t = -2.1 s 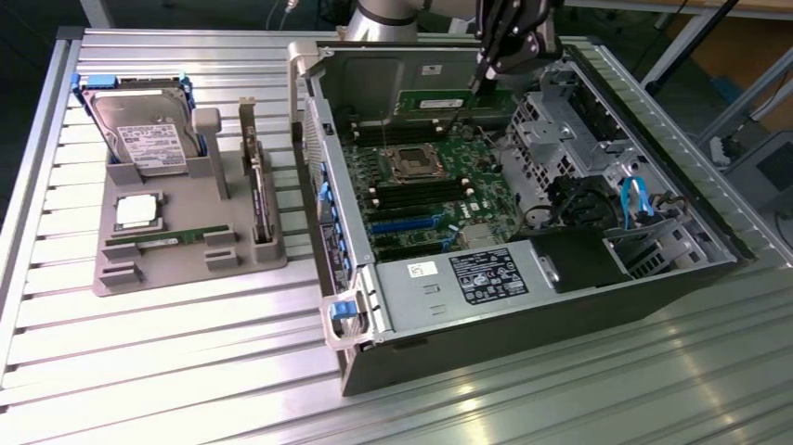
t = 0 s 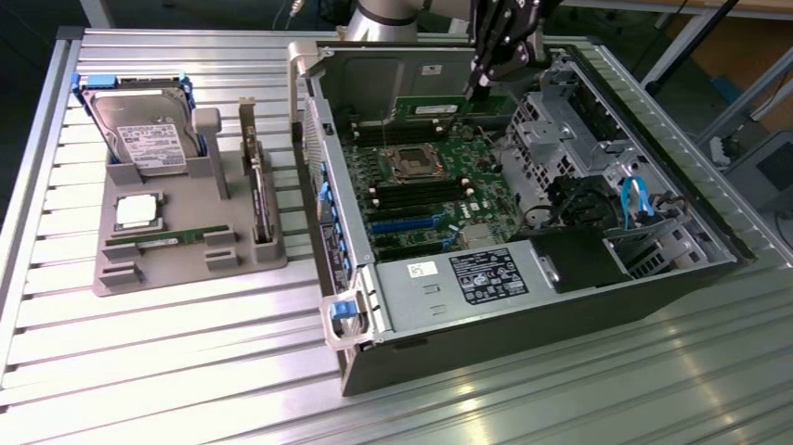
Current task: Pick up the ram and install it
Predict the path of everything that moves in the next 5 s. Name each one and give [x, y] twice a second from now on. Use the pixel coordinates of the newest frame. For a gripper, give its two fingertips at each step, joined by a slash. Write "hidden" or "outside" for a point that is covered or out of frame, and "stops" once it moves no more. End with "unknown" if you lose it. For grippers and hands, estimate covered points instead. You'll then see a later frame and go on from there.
green RAM stick: [434, 109] [433, 111] [432, 114] [431, 115] [430, 118] [429, 121] [428, 124] [428, 126] [432, 126] stops
black robot gripper: [472, 106]/[471, 101] [470, 108]/[469, 103] [469, 110]/[468, 105] [468, 112]/[467, 107] [467, 114]/[466, 109] [466, 116]/[465, 111] [465, 119]/[464, 114] [465, 121]/[463, 116] [469, 121]/[468, 116] stops

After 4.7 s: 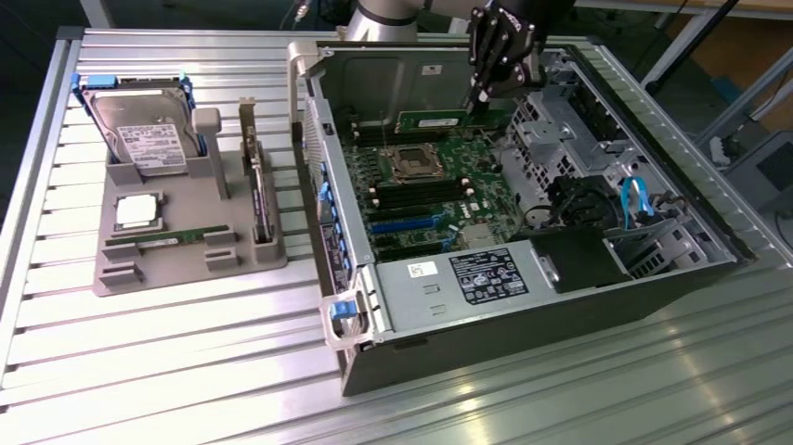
green RAM stick: [435, 122] [435, 123] [434, 125] [434, 126] [434, 127] [432, 132] [431, 135] [431, 138] [430, 140] stops
black robot gripper: [472, 119]/[471, 114] [472, 119]/[471, 114] [471, 120]/[470, 115] [471, 121]/[470, 116] [470, 124]/[468, 119] [468, 128]/[467, 123] [467, 131]/[465, 126] [465, 133]/[464, 129] [464, 136]/[462, 131] stops

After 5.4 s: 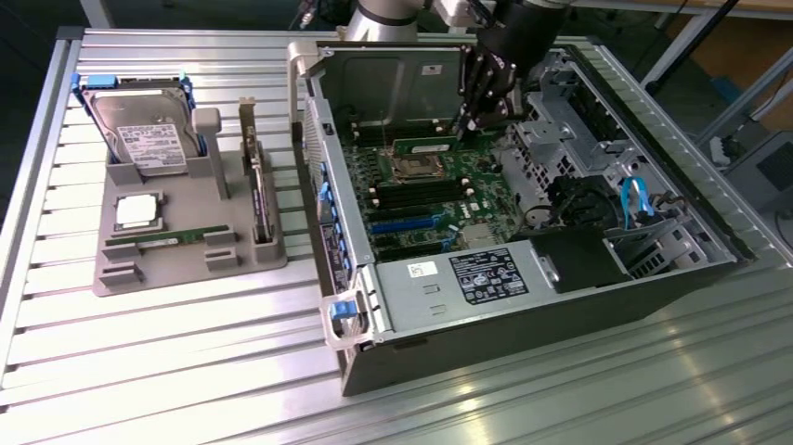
green RAM stick: [428, 148] [427, 153] [425, 158] [424, 163] [423, 167] [421, 171] stops
black robot gripper: [461, 143]/[460, 138] [459, 148]/[458, 143] [458, 153]/[456, 148] [456, 158]/[455, 153] [455, 162]/[454, 157] [454, 165]/[452, 160] [453, 170]/[451, 165] stops

